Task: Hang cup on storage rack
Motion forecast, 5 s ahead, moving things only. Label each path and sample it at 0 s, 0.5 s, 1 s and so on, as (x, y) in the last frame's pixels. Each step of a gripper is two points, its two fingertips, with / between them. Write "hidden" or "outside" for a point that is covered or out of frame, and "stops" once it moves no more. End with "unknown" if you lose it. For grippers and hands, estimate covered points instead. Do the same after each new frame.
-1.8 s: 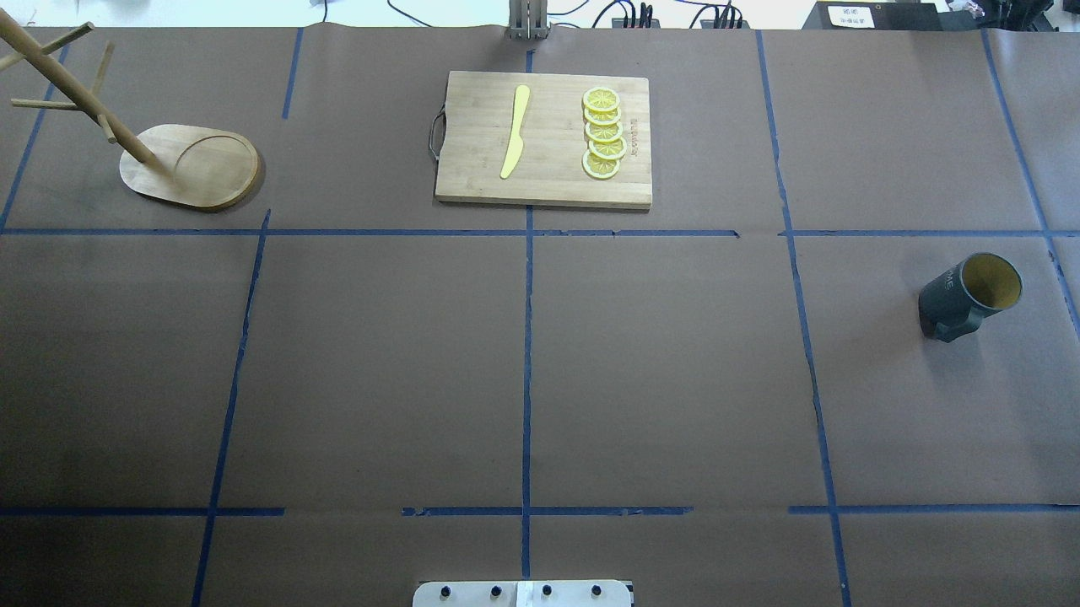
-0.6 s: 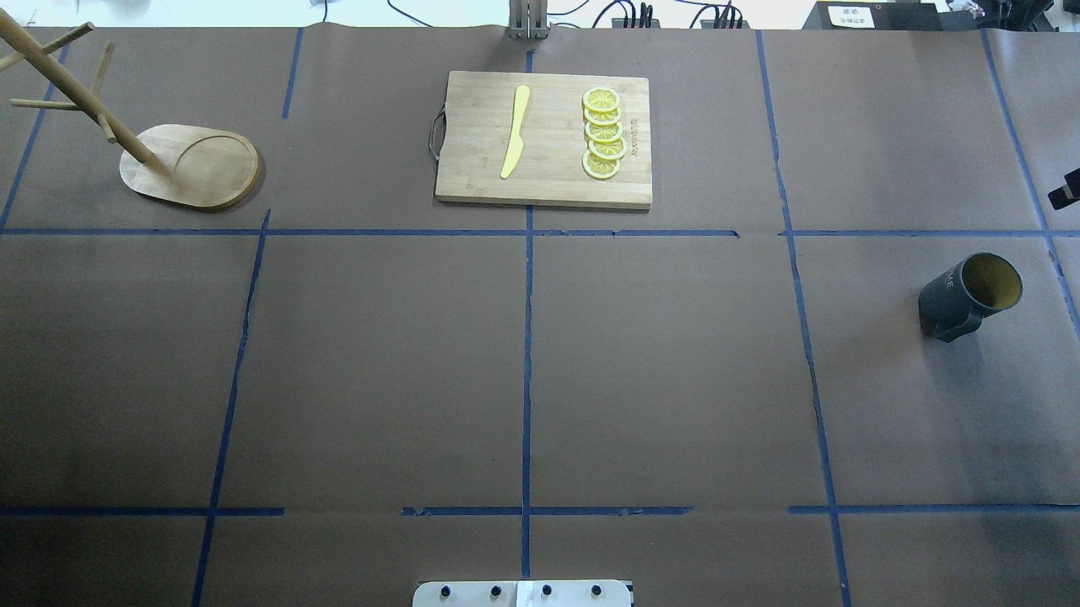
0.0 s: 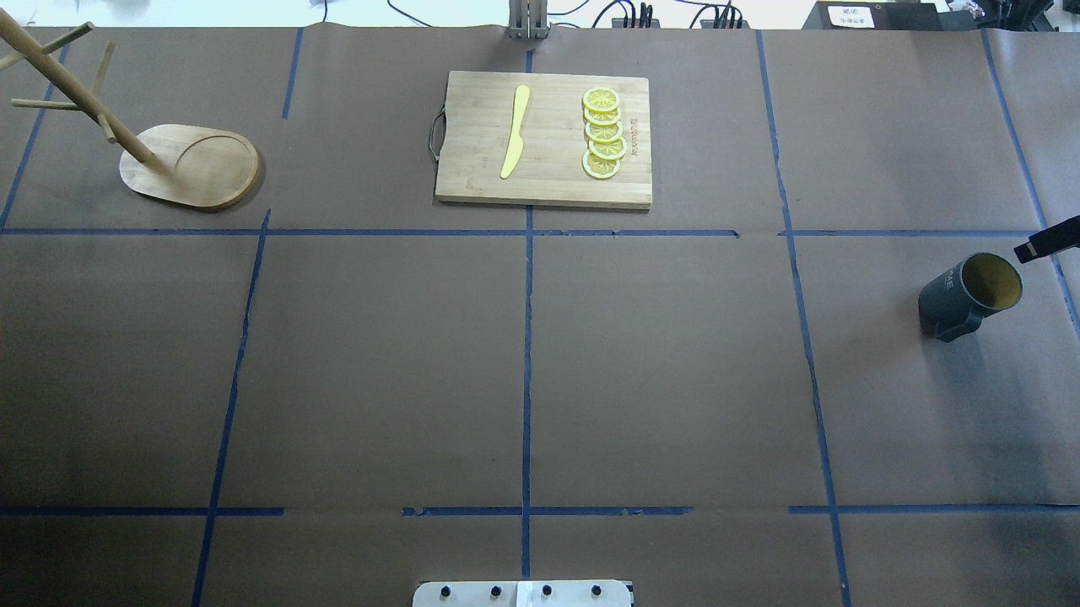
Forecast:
dark teal mug: (969, 297) (969, 297) (969, 297) (967, 297) (961, 288) (891, 257) (762, 209) (618, 255) (559, 293) (538, 318) (526, 332)
robot's right gripper: (1021, 254)/(1076, 237) (997, 271)/(1051, 252) (992, 282)/(1042, 264) (971, 296)/(1013, 279) (985, 284)/(990, 282) (953, 236)/(956, 236) (802, 199)/(806, 199) (645, 253)/(648, 254) (567, 324)/(570, 325) (552, 338)/(555, 339) (531, 314)/(566, 329)

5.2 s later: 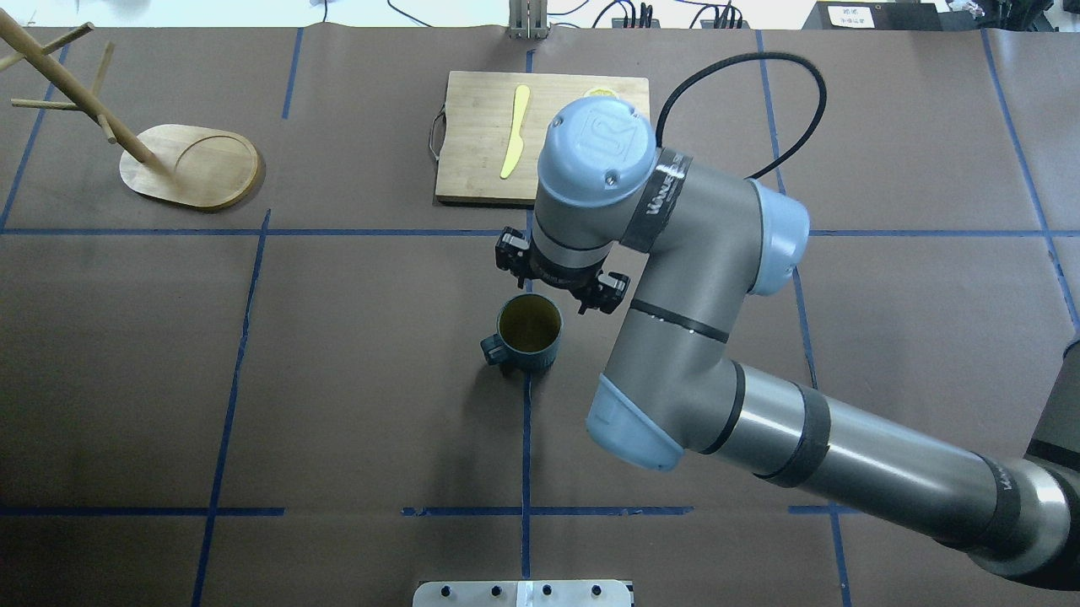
robot's left gripper: outside outside outside outside outside (109, 147)/(140, 200) (336, 224)/(360, 281) (430, 313)/(455, 371) (473, 329)/(499, 385) (488, 328)/(513, 377) (510, 343)/(517, 355)
robot's right gripper: (530, 281)/(582, 302) (630, 173)/(704, 193) (861, 124)/(934, 121) outside outside outside outside outside outside outside outside

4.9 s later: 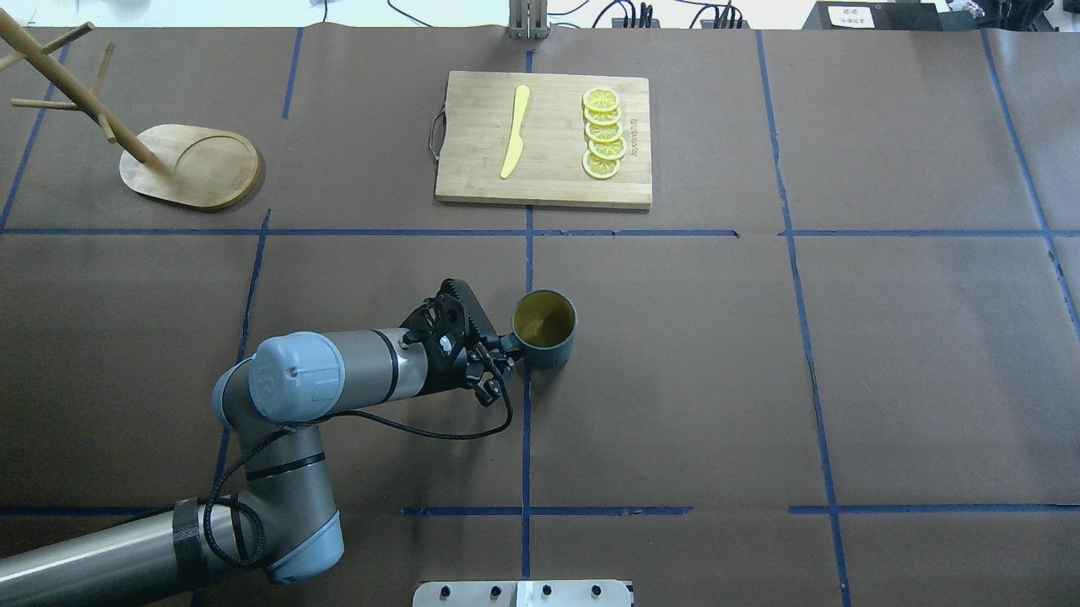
dark teal mug: (542, 329) (544, 295) (532, 237) (451, 109) (344, 7) hidden hidden (117, 4) (106, 14) (98, 31) (101, 42)
robot's left gripper: (507, 341)/(516, 358) (518, 331)/(527, 339) (511, 273)/(521, 271) (443, 134)/(445, 119) (328, 7)/outside outside outside outside (92, 11)/outside (85, 39)/(72, 23) (94, 55)/(81, 39)

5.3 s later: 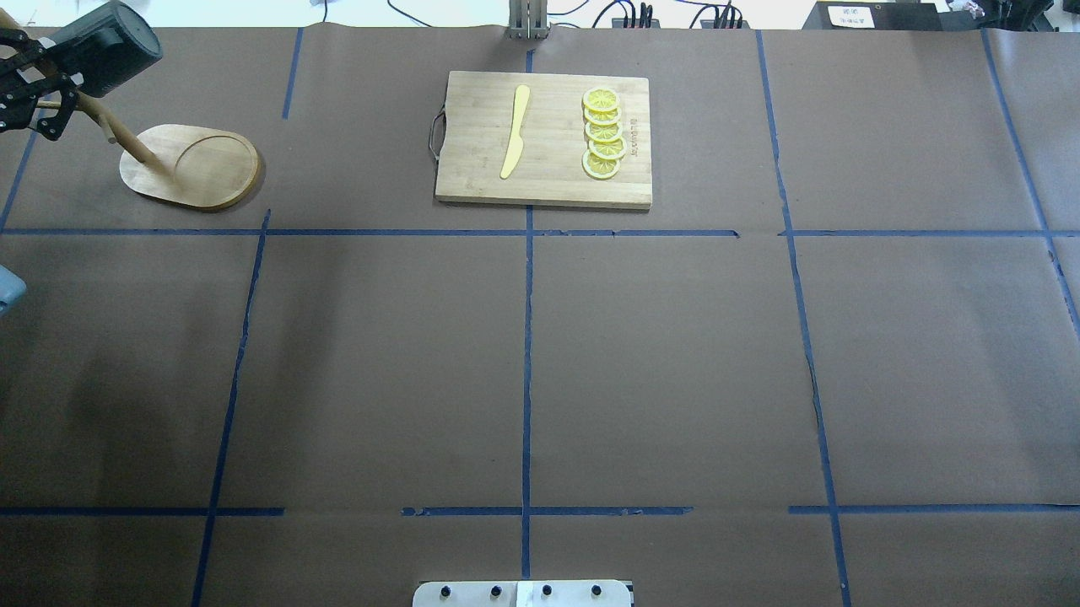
robot's left gripper: (97, 61)/(84, 45) (95, 64)/(82, 49) (91, 70)/(78, 53) (98, 98)/(42, 31) (50, 128)/outside (2, 154)/outside (1, 171)/outside outside outside outside outside

